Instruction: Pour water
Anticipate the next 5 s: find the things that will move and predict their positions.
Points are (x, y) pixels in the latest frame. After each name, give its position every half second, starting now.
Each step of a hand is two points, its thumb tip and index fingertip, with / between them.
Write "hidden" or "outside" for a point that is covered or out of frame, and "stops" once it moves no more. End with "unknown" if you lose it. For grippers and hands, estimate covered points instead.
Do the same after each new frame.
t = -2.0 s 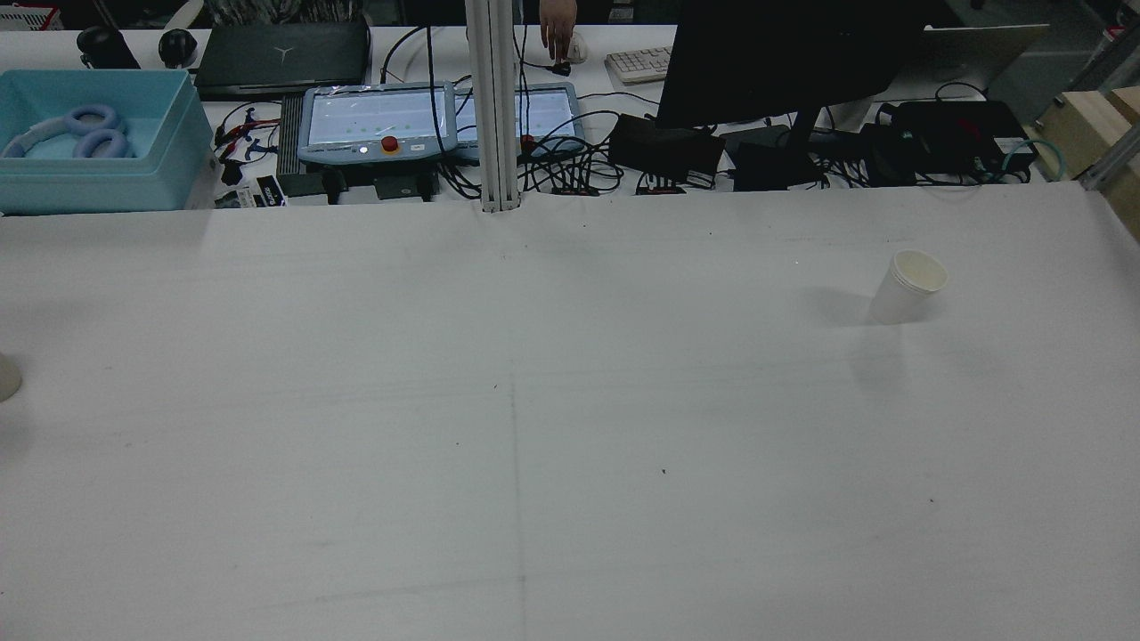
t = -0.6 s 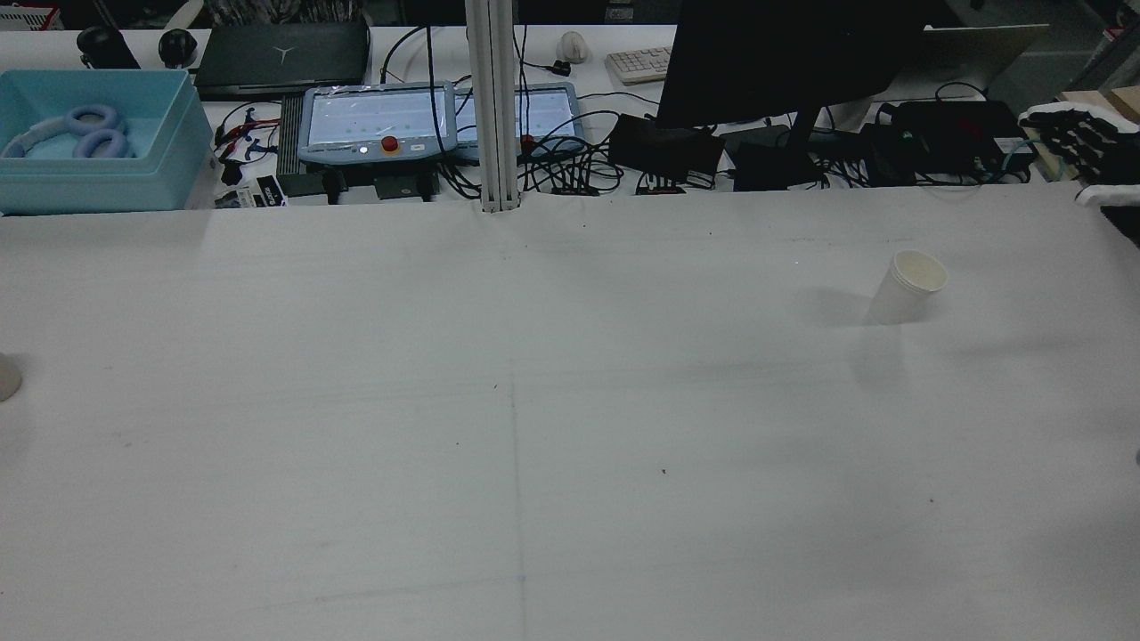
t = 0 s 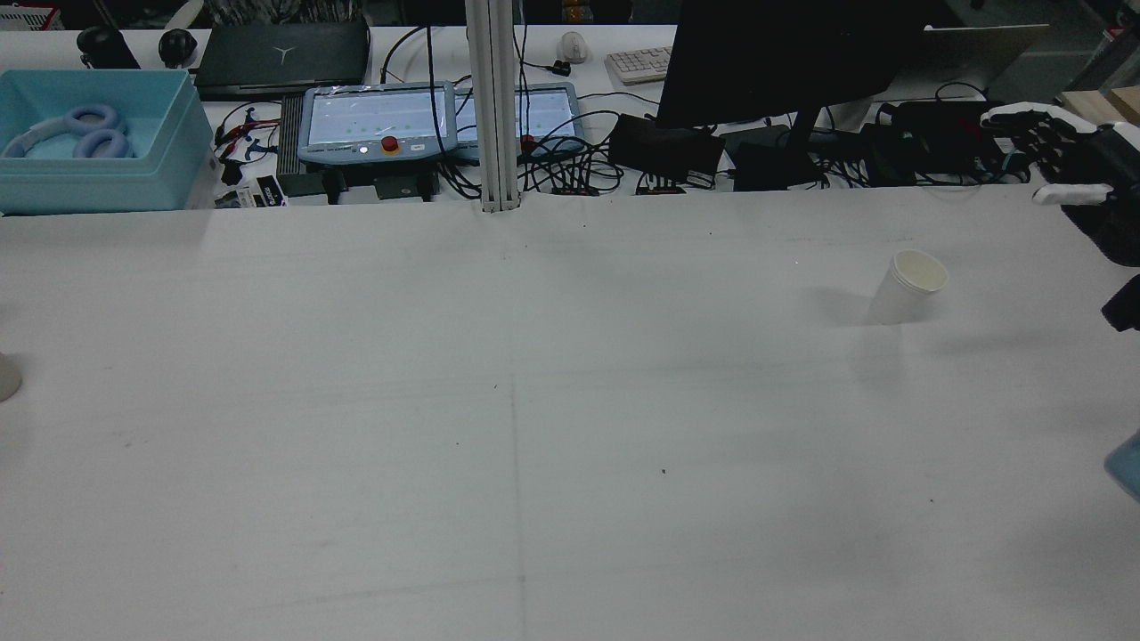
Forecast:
right robot hand: (1035, 196)/(981, 117) (1036, 194)/(981, 113) (1039, 195)/(984, 112) (1042, 196)/(988, 111) (1045, 198)/(992, 110) (1050, 199)/(998, 110) (1054, 201)/(1005, 110) (1043, 240)/(1000, 158) (1032, 278)/(996, 205) (1005, 306)/(974, 238) (969, 318)/(945, 251)

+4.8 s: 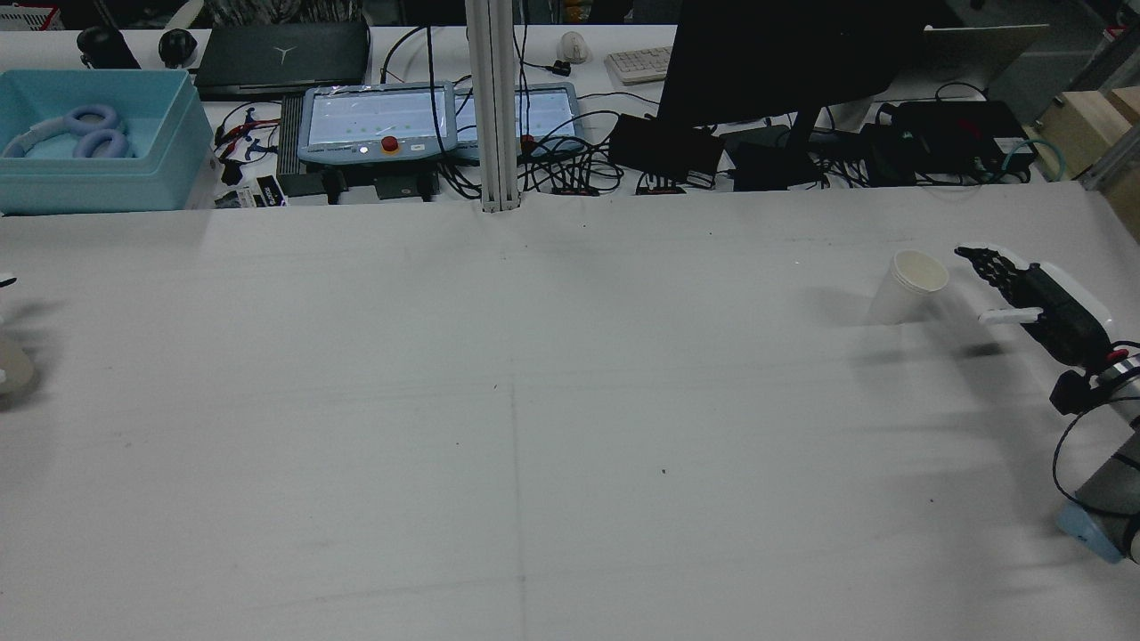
white paper cup: (908, 287) (908, 286) (908, 285) (910, 279) (923, 233) (936, 187) (941, 145) (918, 119) (841, 120) (753, 150) (705, 204)
beige paper cup: (5, 361) (5, 363) (4, 365) (12, 365) (83, 352) (154, 339) (248, 333) (415, 346) (571, 347) (615, 342) (615, 334)
left robot hand: (4, 376)/(16, 278) (2, 378)/(14, 280) (1, 379)/(11, 281) (10, 380)/(19, 282) (90, 372)/(104, 276) (170, 364)/(190, 270) (271, 364)/(293, 269) (437, 388)/(451, 286) (592, 394)/(601, 284) (633, 387)/(642, 282) (633, 380)/(640, 280)
right robot hand: (981, 319)/(955, 251) (950, 317)/(929, 252) (918, 316)/(904, 252) (891, 309)/(883, 247) (895, 260)/(897, 197) (898, 212)/(911, 148) (896, 170)/(914, 105) (873, 154)/(884, 84) (816, 173)/(800, 94) (743, 211)/(709, 129) (705, 258)/(659, 179)

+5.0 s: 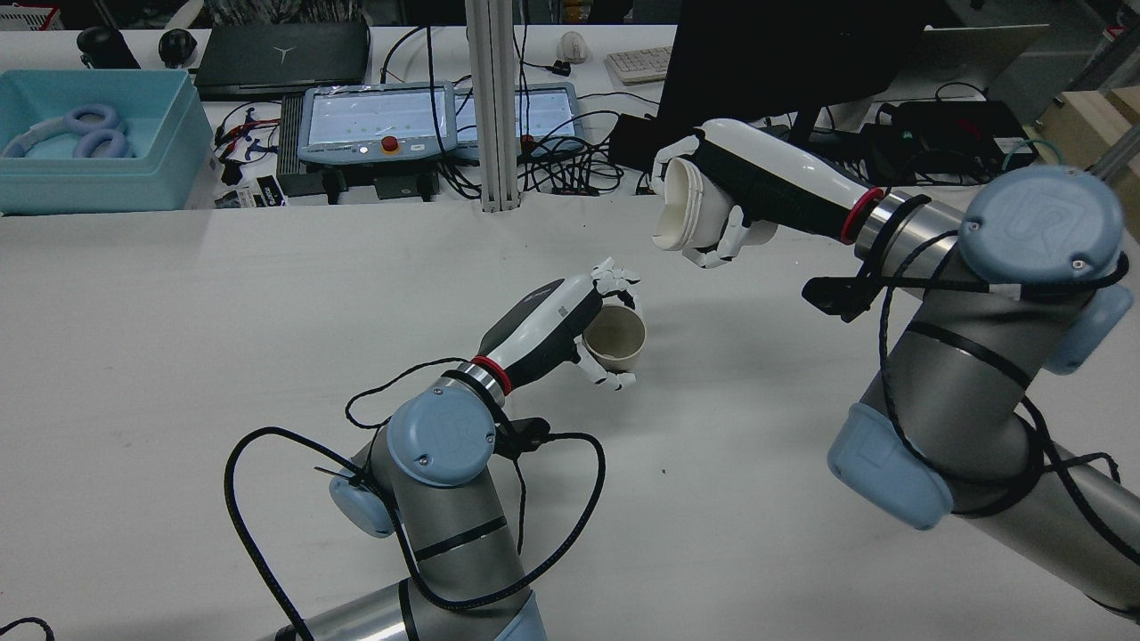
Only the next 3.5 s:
white paper cup: (702, 208) (712, 241) (826, 135) (973, 63) (1101, 107) (1131, 196) (1058, 267) (1008, 307)
beige paper cup: (615, 333) (605, 312) (546, 289) (455, 272) (300, 275) (209, 278) (157, 298) (88, 331)
left robot hand: (632, 379)/(639, 280) (623, 357)/(630, 257) (569, 324)/(573, 229) (482, 303)/(487, 208) (327, 303)/(336, 208) (239, 306)/(249, 208) (187, 326)/(201, 225) (118, 360)/(131, 253)
right robot hand: (702, 262)/(655, 183) (709, 286)/(666, 213) (802, 185)/(782, 98) (928, 101)/(927, 23) (1067, 137)/(1074, 72) (1107, 217)/(1109, 161) (1027, 280)/(1035, 229) (1011, 275)/(1023, 197)

